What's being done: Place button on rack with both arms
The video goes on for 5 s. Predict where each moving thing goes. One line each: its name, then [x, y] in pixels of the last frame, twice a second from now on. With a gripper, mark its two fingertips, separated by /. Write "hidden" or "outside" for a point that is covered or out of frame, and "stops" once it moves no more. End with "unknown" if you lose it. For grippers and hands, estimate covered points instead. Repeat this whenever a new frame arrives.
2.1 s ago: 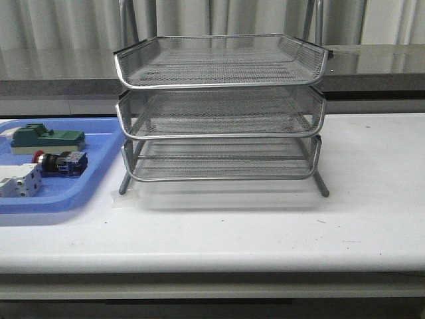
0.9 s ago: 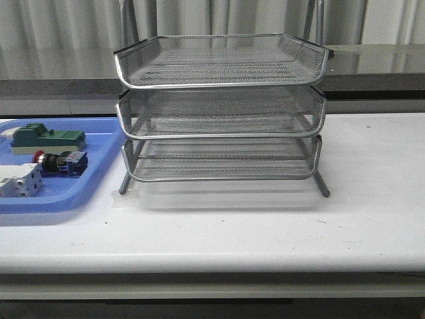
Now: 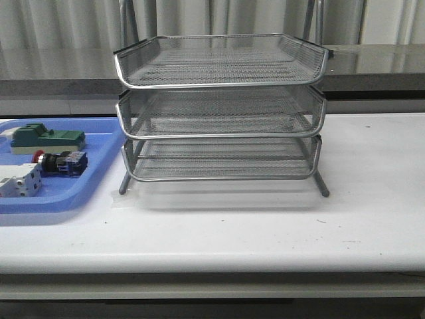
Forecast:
silver mesh tray: [221, 112] [221, 112] [221, 112] [221, 112] [221, 112] [220, 111] [220, 119] [223, 137] [223, 141] stops
robot's right gripper: outside [401, 106]/[419, 121] [343, 108]/[360, 130] [312, 114]/[327, 135] [300, 116]/[313, 135] [304, 126]/[308, 133] [311, 153]/[316, 160] [344, 184]/[351, 192] [348, 181]/[378, 209] [382, 155]/[420, 180] outside

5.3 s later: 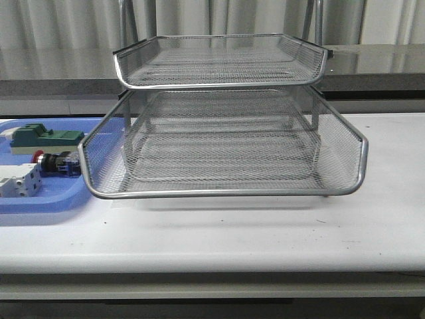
robot's left gripper: outside outside outside outside outside outside outside outside outside outside/[16, 57] [42, 111]/[55, 127]

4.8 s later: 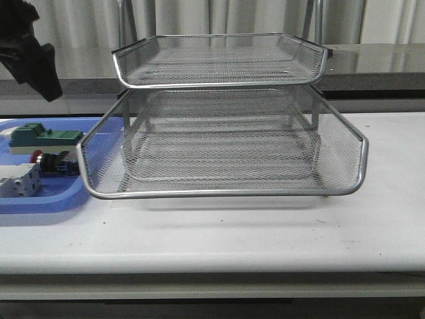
red-capped push button: [60, 163] [60, 163] [60, 163] [60, 163] [58, 148] [56, 123] [53, 97] [32, 44] [56, 9] [155, 47] [205, 108]
robot's left gripper: [31, 84]/[50, 98] [48, 136]/[58, 152] [57, 145]/[65, 162] [60, 155]/[68, 172] [63, 166]/[70, 180] [67, 156]/[71, 164] [61, 103]/[67, 110] [27, 43]/[35, 50] outside [190, 46]/[193, 56] [224, 123]/[229, 137]

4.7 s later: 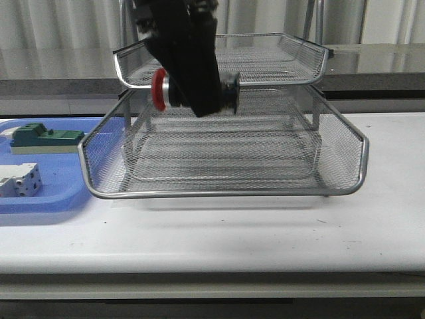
red-capped push button: [195, 90] [212, 120] [217, 137] [220, 147] stops
robot's left gripper: [212, 100]/[216, 112] [226, 120]/[232, 136] [226, 118]/[234, 136] [203, 49]/[214, 62] outside outside outside outside outside outside outside

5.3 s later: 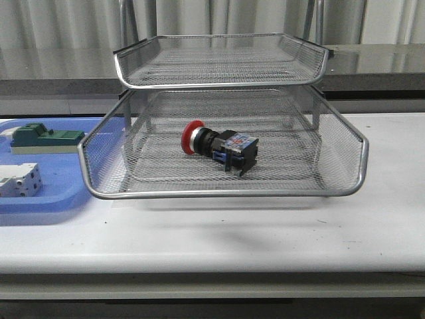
red-capped push button: [220, 147] [220, 147] [218, 144] [217, 130] [218, 116] stops
silver mesh tray: [223, 142] [223, 142] [221, 139] [220, 128] [221, 118] stops
robot's right gripper: outside [338, 168]/[338, 168] [272, 242]/[272, 242] [247, 186]/[247, 186] [250, 164]/[250, 164] [251, 115]/[251, 115] outside outside outside outside outside

